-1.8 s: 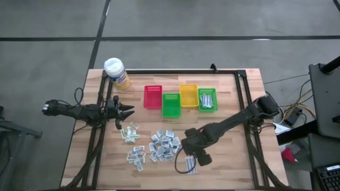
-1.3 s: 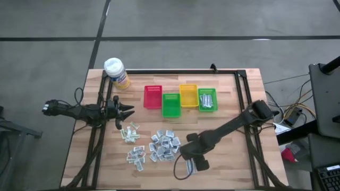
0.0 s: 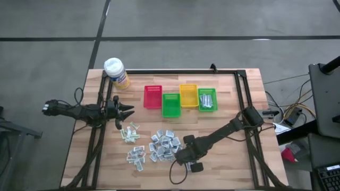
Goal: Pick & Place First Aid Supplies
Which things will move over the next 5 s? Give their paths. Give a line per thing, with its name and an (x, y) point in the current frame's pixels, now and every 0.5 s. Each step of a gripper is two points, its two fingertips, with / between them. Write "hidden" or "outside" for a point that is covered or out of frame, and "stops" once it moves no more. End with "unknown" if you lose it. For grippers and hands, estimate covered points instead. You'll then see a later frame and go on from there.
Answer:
bundle of long white packets: (191, 165) hidden (198, 158) (202, 145) (200, 118) (203, 104) (205, 99) stops
robot's right gripper: (190, 156)/(190, 155) (195, 152)/(195, 152) (197, 150)/(197, 150) (201, 137)/(201, 137) (200, 108)/(200, 108) (204, 88)/(204, 88) (208, 87)/(208, 87) (208, 89)/(208, 89) (207, 91)/(207, 91) stops

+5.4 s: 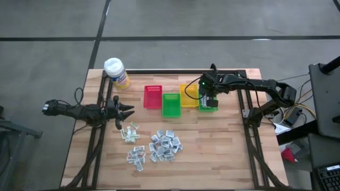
robot's right gripper: (206, 92)/(206, 92) (208, 93)/(208, 90) (206, 96)/(206, 92) (196, 101)/(196, 96) (191, 114)/(191, 110) (192, 127)/(192, 123) (185, 130)/(185, 127) (182, 138)/(181, 135) (174, 138)/(172, 134) (173, 134)/(172, 130) (173, 134)/(172, 130)

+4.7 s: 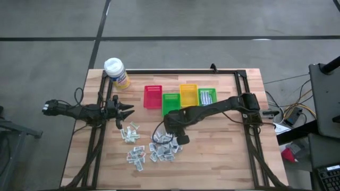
robot's right gripper: (173, 134)/(172, 129) (172, 134)/(171, 130) (171, 134)/(170, 130) (175, 131)/(175, 128) (175, 130)/(175, 129) (177, 128)/(177, 128) (175, 138)/(175, 138) (178, 140)/(178, 140) (180, 129)/(180, 129) (186, 105)/(186, 105) (188, 89)/(188, 89)

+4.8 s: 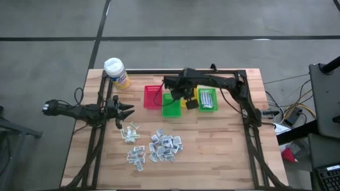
robot's right gripper: (188, 96)/(188, 96) (186, 85)/(186, 85) (187, 89)/(187, 89) (189, 93)/(189, 93) (188, 94)/(188, 94) (189, 94)/(188, 92) (189, 94)/(189, 91) (188, 97)/(188, 94) (195, 107)/(194, 105) (201, 117)/(201, 115) (203, 119)/(203, 116)

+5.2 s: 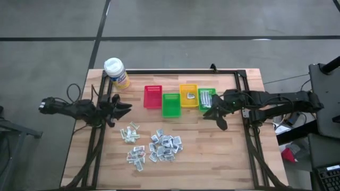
robot's left gripper: (133, 106)/(133, 110) (143, 113)/(144, 118) (156, 121)/(157, 126) (158, 126)/(158, 131) (160, 125)/(161, 130) (161, 125)/(164, 130) (163, 125)/(166, 129) (160, 125)/(162, 130) stops

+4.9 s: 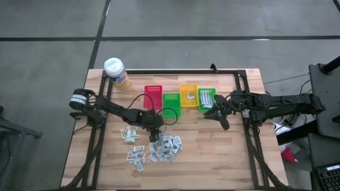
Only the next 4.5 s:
small grey square packet: (160, 133) (161, 131) (162, 130) (163, 128) (167, 122) (173, 115) stops
robot's left gripper: (160, 126)/(161, 132) (160, 128)/(161, 130) (161, 129)/(161, 129) (163, 125)/(163, 125) (166, 118)/(166, 118) (172, 109)/(172, 109) stops
robot's right gripper: (204, 117)/(203, 115) (204, 117)/(204, 115) (204, 117)/(203, 115) (204, 117)/(204, 115) (203, 116)/(203, 115) (195, 119)/(194, 116) (181, 120)/(180, 116) (175, 119)/(175, 114) (174, 116)/(175, 112) (174, 116)/(175, 111)

